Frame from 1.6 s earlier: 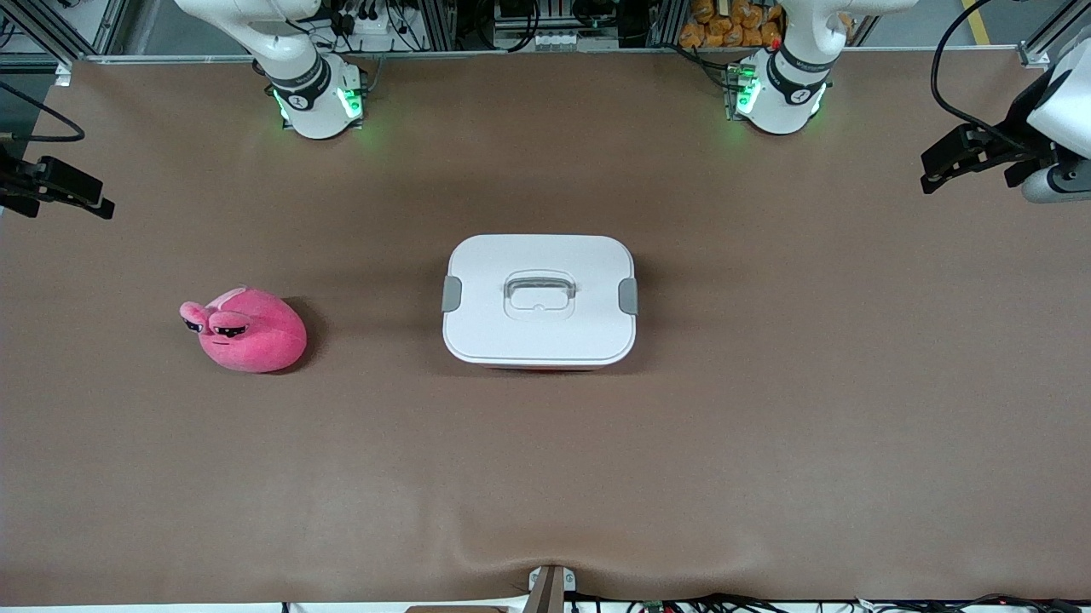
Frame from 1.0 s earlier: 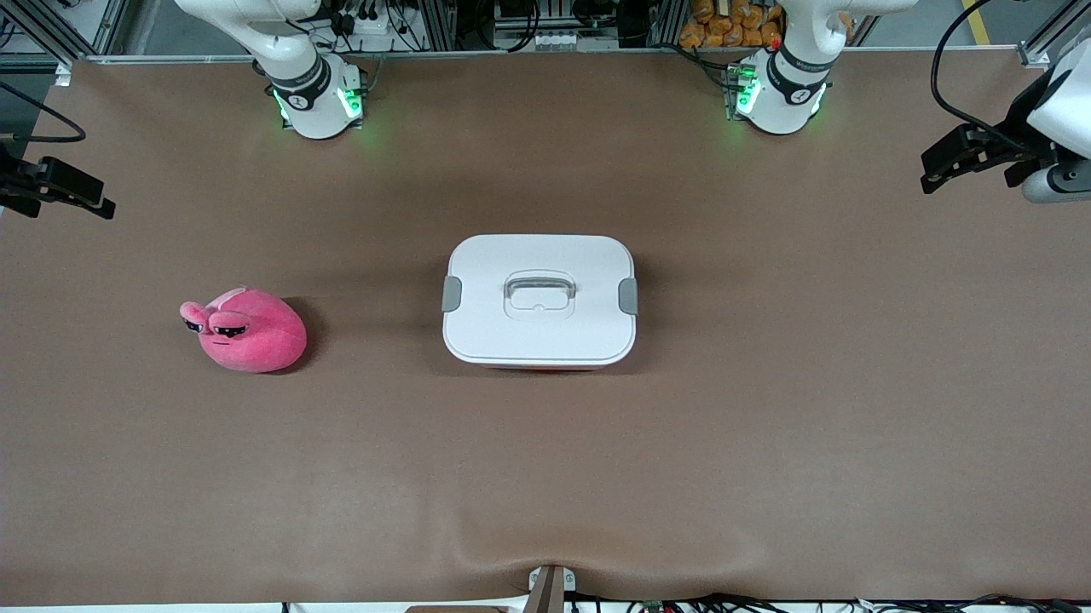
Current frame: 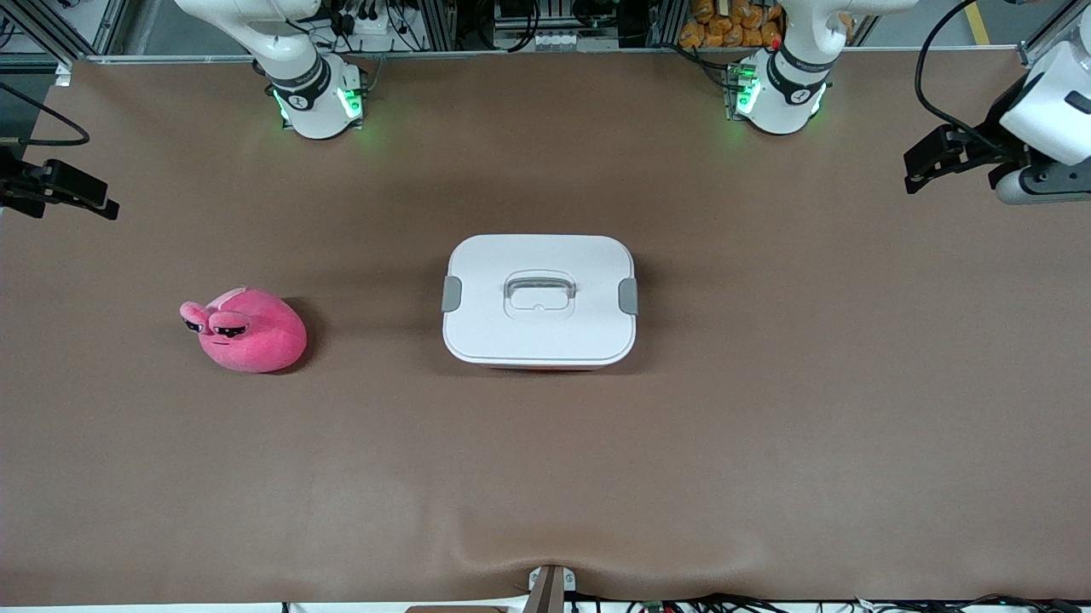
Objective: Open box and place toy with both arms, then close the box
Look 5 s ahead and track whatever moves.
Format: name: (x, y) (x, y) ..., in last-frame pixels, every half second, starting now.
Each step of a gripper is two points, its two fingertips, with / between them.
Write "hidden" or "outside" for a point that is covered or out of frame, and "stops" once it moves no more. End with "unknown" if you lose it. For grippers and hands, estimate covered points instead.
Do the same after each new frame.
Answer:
robot's left gripper: (909, 188)/(986, 184) (882, 194)/(957, 192) (837, 230)/(907, 224) (781, 263)/(845, 249) (744, 272)/(804, 254) (684, 283)/(736, 255) (636, 297)/(677, 258) (599, 301)/(626, 254) (572, 304)/(585, 255) (566, 314)/(567, 264) (555, 306)/(552, 259)
robot's right gripper: (46, 209)/(114, 211) (46, 209)/(114, 211) (46, 209)/(114, 211) (51, 211)/(118, 212) (65, 221)/(131, 222) (76, 228)/(140, 229) (84, 234)/(148, 233) (104, 250)/(165, 245) (126, 264)/(184, 254) (156, 277)/(207, 255) (172, 293)/(216, 261)

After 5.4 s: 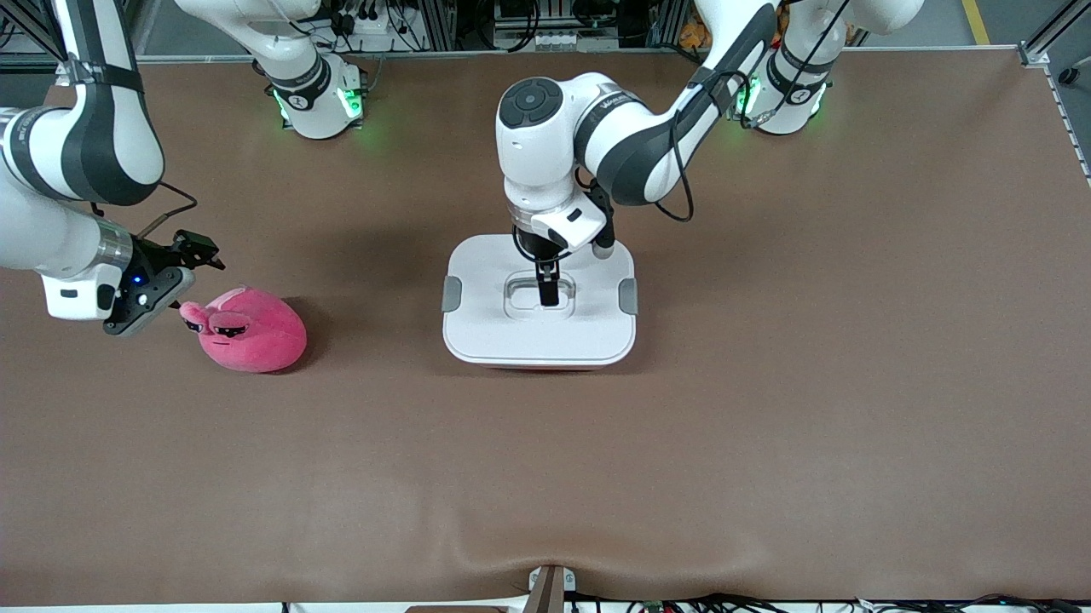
pink plush toy: (249, 330) (249, 330) (249, 330) (249, 330) (249, 330) (249, 330) (249, 331) (246, 341) (234, 344) stops
robot's left gripper: (548, 302)/(546, 260) (540, 307)/(536, 272) (536, 306)/(531, 274) (533, 302)/(530, 275) (532, 300)/(529, 276) (530, 294)/(528, 279) (529, 288)/(529, 282) stops
robot's right gripper: (177, 299)/(218, 264) (188, 314)/(223, 273) (212, 326)/(236, 279) (223, 340)/(240, 292) (221, 342)/(237, 295) (226, 335)/(233, 311) (227, 327)/(229, 321) (219, 330)/(221, 324) (203, 332)/(206, 326) stops

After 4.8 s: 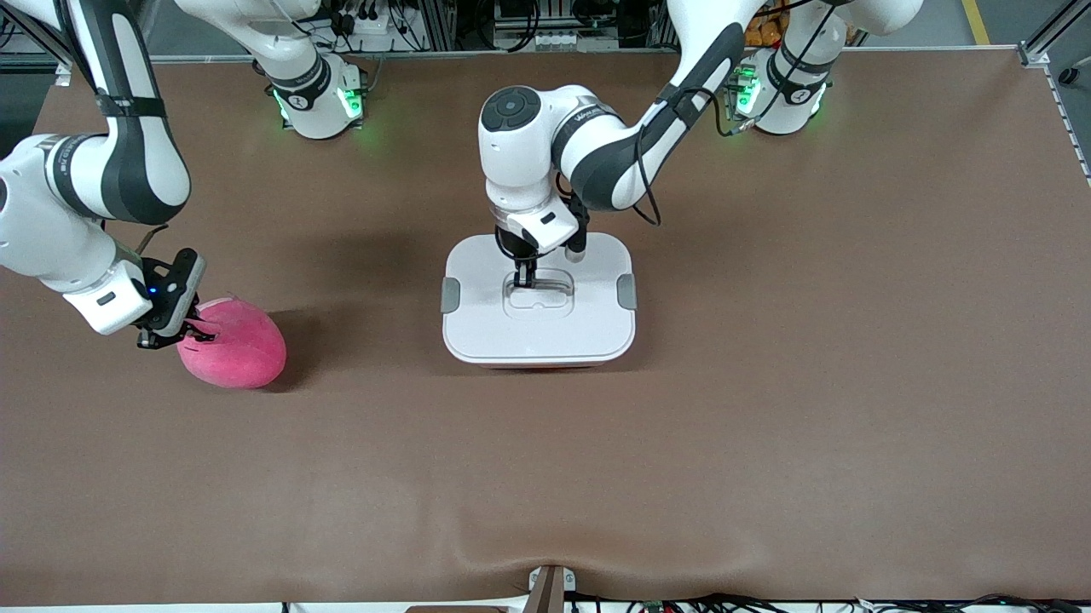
white lid with grey handle: (539, 298) (537, 298) (535, 297) (535, 295) (578, 282) (659, 292) (724, 309) (783, 324) (810, 324) (837, 325) (857, 326)
pink plush toy: (230, 344) (231, 343) (232, 342) (232, 342) (235, 341) (257, 333) (285, 327) (315, 320) (365, 308) (414, 295) (457, 288)
robot's left gripper: (527, 284)/(527, 281) (527, 284)/(527, 281) (524, 284)/(524, 281) (525, 280)/(525, 277) (566, 266)/(566, 262) (646, 276)/(647, 272) (713, 300)/(713, 296) (777, 316)/(778, 312) (829, 322)/(829, 318) (853, 323)/(855, 320) (864, 325)/(865, 321)
robot's right gripper: (198, 330)/(200, 325) (199, 330)/(201, 325) (201, 329)/(203, 324) (201, 329)/(203, 324) (203, 328)/(205, 323) (223, 320)/(226, 314) (245, 312)/(249, 307) (281, 306)/(286, 301) (343, 278)/(349, 275) (392, 269)/(398, 266) (435, 267)/(442, 265)

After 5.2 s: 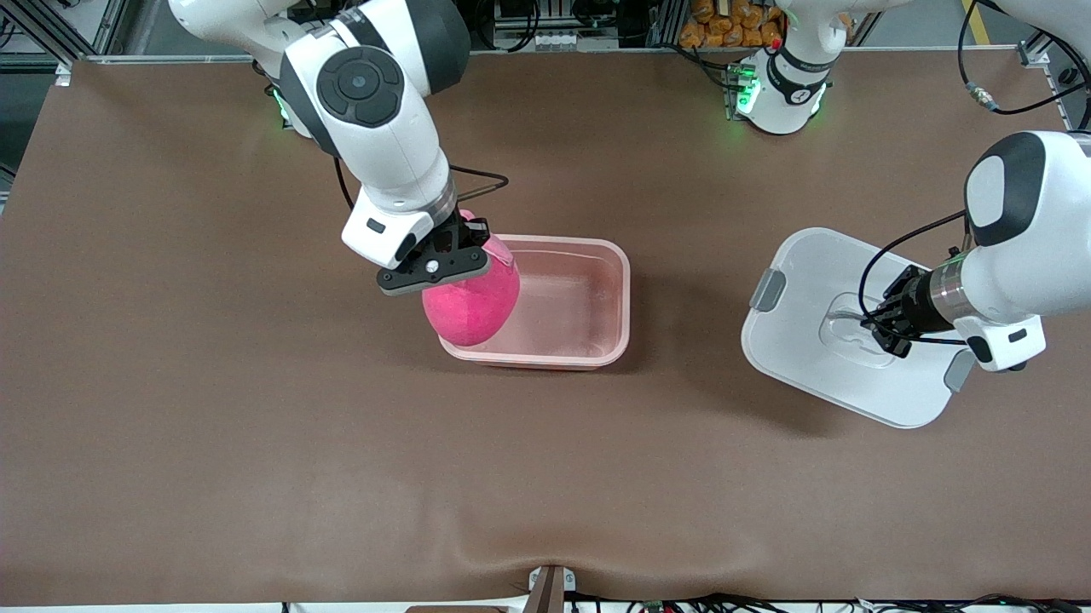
white lid with grey handle: (861, 327) (862, 337) (864, 354) (853, 360) (846, 361) (845, 360) (844, 357) (854, 346) (866, 333) (866, 324) (868, 320)
pink plush toy: (471, 288) (475, 292) (478, 294) (494, 297) (506, 300) (513, 304) (527, 308) (542, 311) (554, 311) (557, 309) (540, 304)
robot's left gripper: (866, 326)/(867, 322) (869, 333)/(870, 329) (872, 353)/(872, 349) (858, 358)/(857, 354) (852, 358)/(851, 354) (851, 358)/(850, 354) (850, 357)/(850, 353) (858, 343)/(858, 339) (873, 332)/(873, 328) (874, 322)/(874, 318) (875, 319)/(875, 315)
robot's right gripper: (449, 268)/(455, 266) (457, 273)/(463, 271) (467, 274)/(473, 272) (483, 276)/(489, 274) (493, 280)/(499, 278) (498, 285)/(504, 283) (521, 287)/(527, 285) (552, 290)/(557, 288) (578, 300)/(583, 299) (593, 299)/(598, 298) (577, 306)/(604, 300)

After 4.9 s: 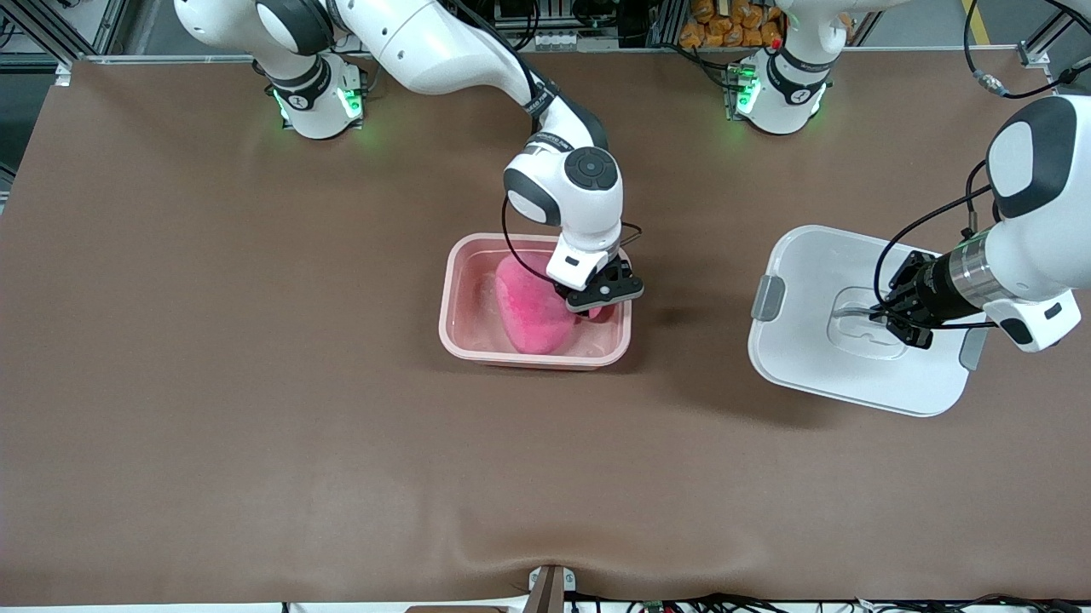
white lid with grey handle: (868, 320) (868, 320) (845, 321) (789, 311) (716, 309) (639, 313) (599, 303) (582, 300) (565, 301) (546, 295) (548, 285)
robot's left gripper: (875, 319)/(876, 315) (875, 319)/(876, 315) (859, 320)/(859, 316) (803, 310)/(803, 305) (714, 303)/(714, 299) (628, 304)/(628, 301) (588, 290)/(589, 287) (571, 289)/(571, 285) (556, 290)/(556, 286) (538, 283)/(538, 280) (541, 267)/(541, 264)
robot's right gripper: (582, 304)/(601, 300) (564, 308)/(610, 298) (536, 311)/(587, 305) (452, 320)/(509, 314) (338, 307)/(400, 298) (249, 267)/(317, 258) (161, 239)/(229, 229) (109, 211)/(176, 202) (91, 179)/(160, 171) stops

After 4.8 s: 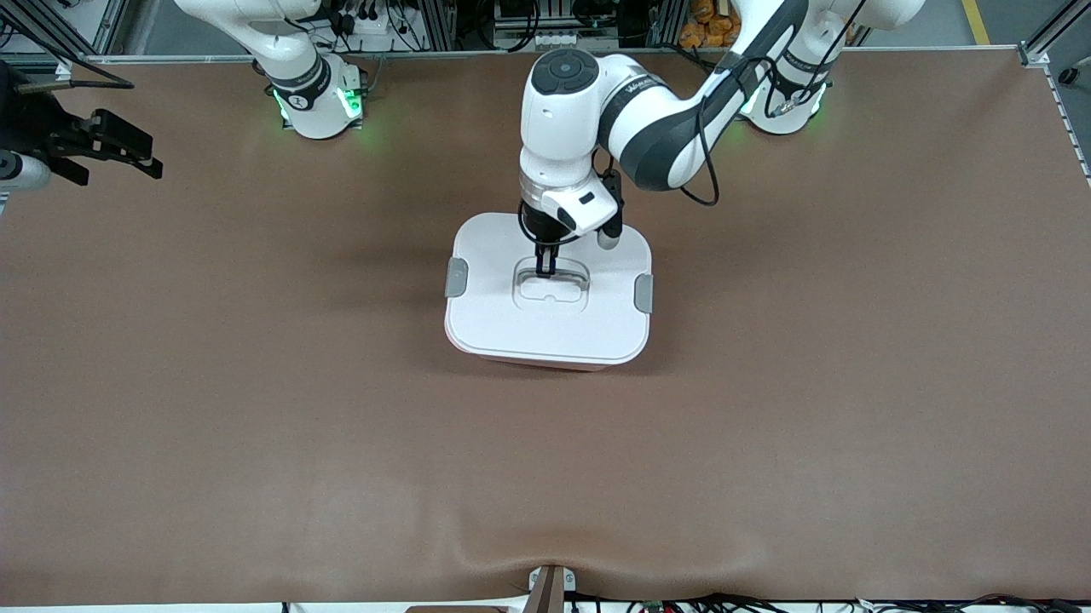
robot's right gripper: (91, 177)/(159, 170) (97, 183)/(164, 177) (98, 185)/(165, 179) (101, 188)/(167, 182) (103, 193)/(169, 188) stops

